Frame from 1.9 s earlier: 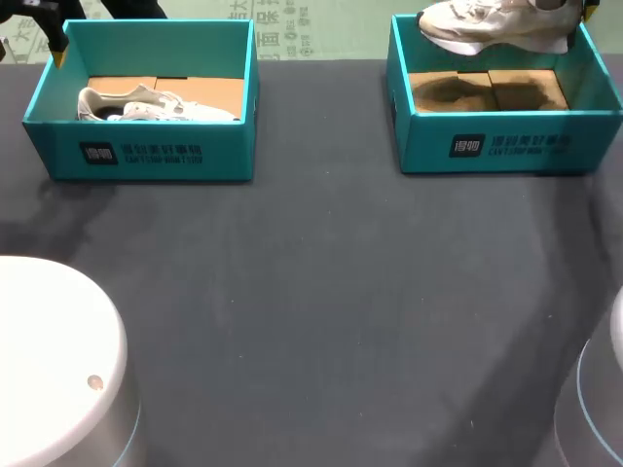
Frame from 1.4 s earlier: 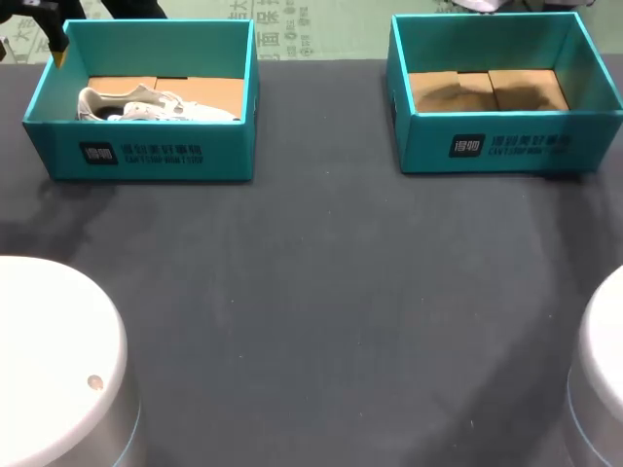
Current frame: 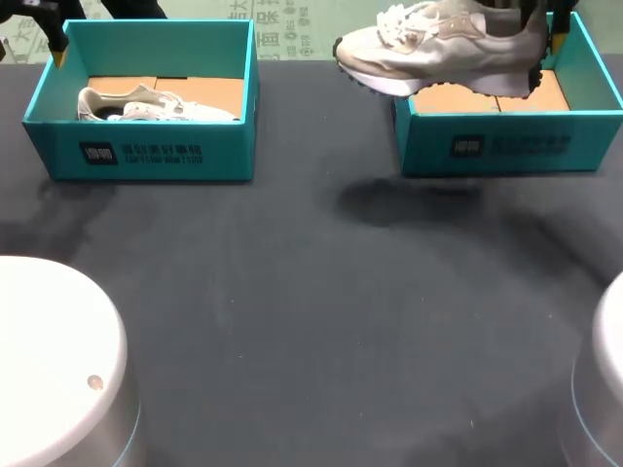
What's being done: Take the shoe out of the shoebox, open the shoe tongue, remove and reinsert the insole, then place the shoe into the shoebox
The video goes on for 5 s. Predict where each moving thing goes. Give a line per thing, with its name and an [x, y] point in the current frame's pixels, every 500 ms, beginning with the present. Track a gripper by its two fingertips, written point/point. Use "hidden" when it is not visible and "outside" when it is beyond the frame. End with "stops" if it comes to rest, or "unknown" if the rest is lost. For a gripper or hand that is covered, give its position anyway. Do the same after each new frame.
white and beige sneaker: [441, 47] [415, 93] [391, 136] [372, 169] [354, 203] [336, 234] [321, 258] [309, 277] [308, 281] [309, 283] [304, 286]
robot's right gripper: [536, 56]/[550, 55] [499, 118]/[513, 118] [494, 136]/[507, 136] [482, 158]/[495, 158] [443, 220]/[455, 221] [432, 237]/[444, 238] [405, 269]/[417, 270] [400, 285]/[412, 285] [396, 286]/[408, 287] [398, 287]/[409, 288] [390, 289]/[402, 289]

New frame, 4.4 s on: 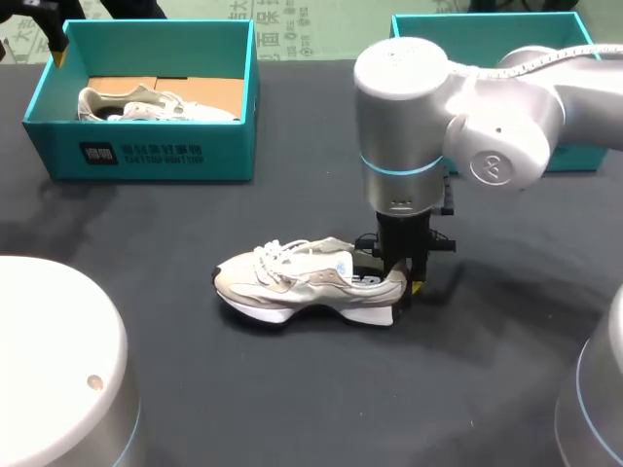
robot's right gripper: [400, 287]/[412, 288] [391, 288]/[403, 289] [382, 289]/[403, 289] [359, 278]/[410, 279] [375, 262]/[429, 261] [396, 261]/[443, 256] [415, 274]/[448, 252] [427, 300]/[448, 265] [412, 305]/[435, 270] [450, 309]/[456, 266] [466, 312]/[468, 268]

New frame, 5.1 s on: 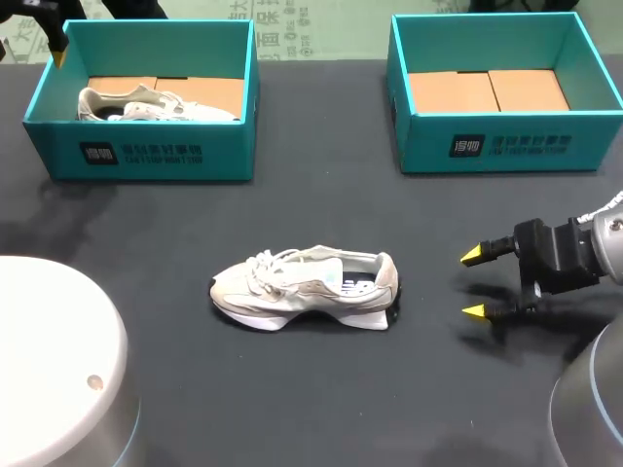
robot's right gripper: [466, 312]/[465, 266] [480, 316]/[481, 274] [466, 316]/[470, 274] [441, 322]/[452, 281] [435, 320]/[447, 279] [408, 319]/[424, 279] [391, 314]/[406, 274] [377, 313]/[390, 273] [372, 312]/[384, 272] [371, 310]/[383, 270] [378, 308]/[387, 267]

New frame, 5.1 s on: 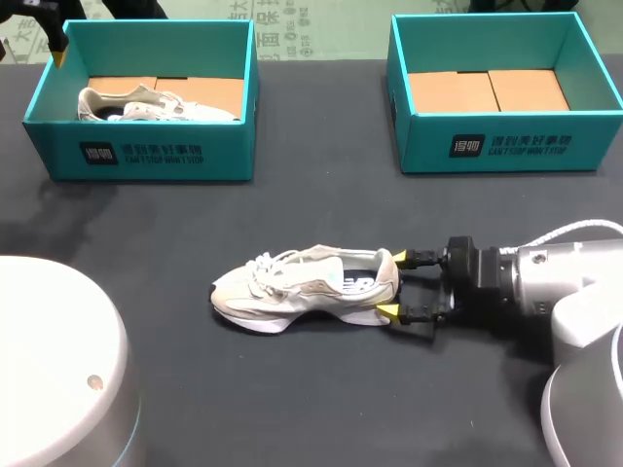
robot's left gripper: [56, 60]/[2, 54] [56, 60]/[2, 54] [56, 60]/[2, 54] [56, 60]/[2, 54] [56, 60]/[2, 54] [75, 69]/[17, 72] [94, 85]/[35, 98] [110, 116]/[63, 146] [126, 149]/[106, 186] [129, 172]/[142, 208] [174, 221]/[218, 250]
robot's right gripper: [379, 308]/[386, 267] [378, 307]/[379, 265] [370, 310]/[368, 268] [367, 309]/[365, 269] stops

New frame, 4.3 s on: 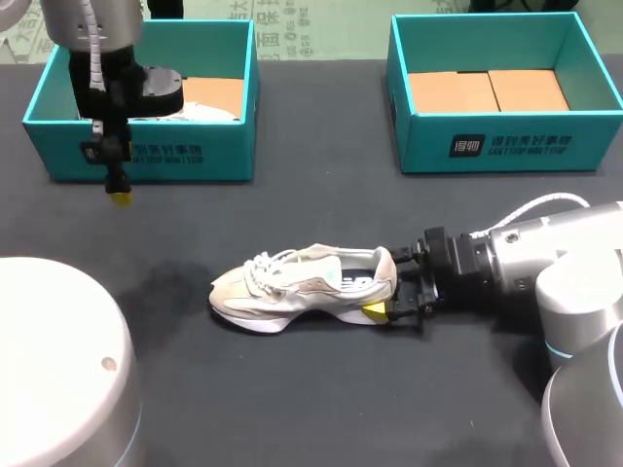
robot's left gripper: [125, 162]/[124, 200] [171, 216]/[204, 250] [176, 227]/[231, 245] [246, 249]/[307, 248] [262, 250]/[320, 256] [303, 248]/[358, 253] [315, 259]/[356, 265] [306, 267]/[343, 274] [305, 268]/[335, 275] [299, 267]/[319, 272] [295, 262]/[297, 262]

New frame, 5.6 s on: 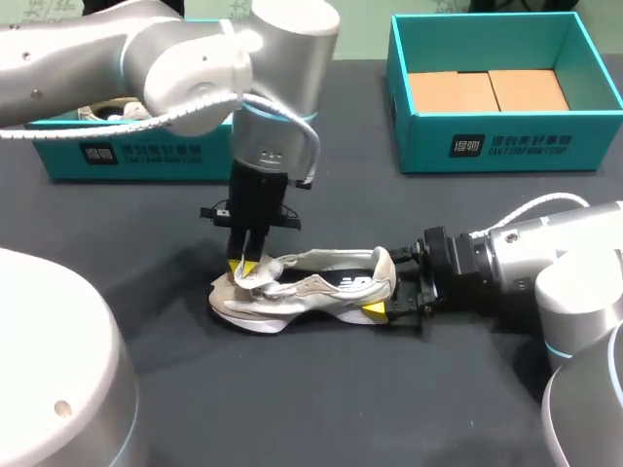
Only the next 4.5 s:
robot's left gripper: [239, 270]/[241, 270] [222, 290]/[224, 290] [208, 281]/[233, 279] [231, 255]/[255, 255] [244, 211]/[266, 217] [309, 192]/[309, 192] [315, 211]/[315, 211] [321, 224]/[321, 224] [343, 255]/[342, 255] [337, 271]/[337, 271]

